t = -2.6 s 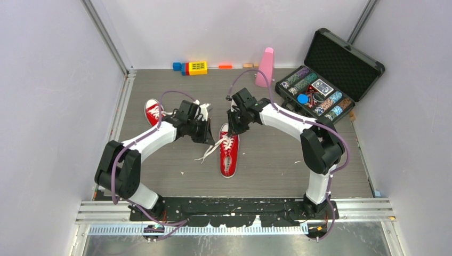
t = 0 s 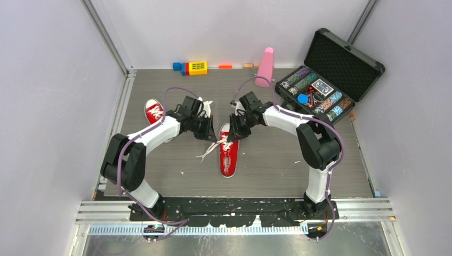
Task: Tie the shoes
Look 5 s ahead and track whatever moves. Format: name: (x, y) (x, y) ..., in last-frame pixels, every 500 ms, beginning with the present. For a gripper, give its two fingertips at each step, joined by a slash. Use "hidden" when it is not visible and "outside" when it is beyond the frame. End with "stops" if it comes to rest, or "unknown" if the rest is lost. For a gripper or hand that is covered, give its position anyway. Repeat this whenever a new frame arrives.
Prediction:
robot's left gripper: (216, 140)/(216, 140) (216, 140)/(217, 140) (218, 140)/(218, 140) (228, 147)/(228, 147) (230, 145)/(230, 145) (223, 145)/(225, 145) (213, 139)/(219, 140) (215, 142)/(218, 142) (219, 142)/(221, 142) stops

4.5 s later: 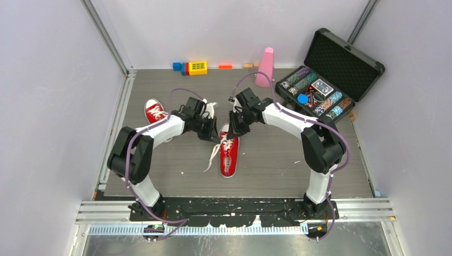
robot's left gripper: (220, 142)/(220, 142) (219, 140)/(219, 140) (226, 145)/(226, 145) (230, 146)/(231, 146) (229, 144)/(229, 144) (229, 143)/(229, 143) (223, 142)/(223, 142) (227, 144)/(227, 144) stops

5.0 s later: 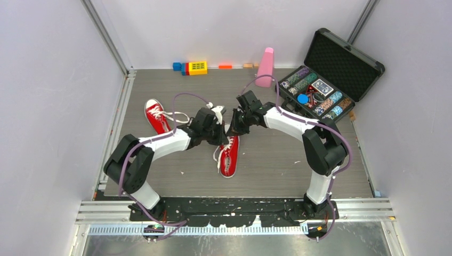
robot's right gripper: (228, 135)/(228, 135) (229, 135)/(229, 135) (230, 136)/(230, 136) (229, 135)/(229, 135) (227, 134)/(230, 135) (227, 130)/(237, 132) (242, 129)/(246, 130) (239, 138)/(242, 139) (236, 137)/(238, 138) (233, 136)/(236, 137) (232, 136)/(235, 137)

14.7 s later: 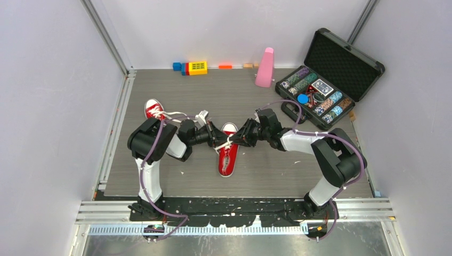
robot's left gripper: (233, 138)/(233, 138) (233, 138)/(233, 138) (233, 138)/(233, 138) (233, 138)/(233, 138) (233, 137)/(233, 137) (233, 138)/(233, 137) (233, 138)/(233, 138) (233, 138)/(233, 138) (223, 130)/(223, 130) (220, 146)/(224, 147) (224, 144)/(228, 146)
robot's right gripper: (230, 139)/(232, 142) (231, 138)/(236, 141) (237, 138)/(240, 139) (237, 140)/(238, 141) (234, 140)/(237, 141) (233, 136)/(234, 137) (234, 135)/(236, 136) (237, 140)/(240, 141) (235, 137)/(242, 139) (232, 138)/(237, 139) (234, 138)/(235, 138)

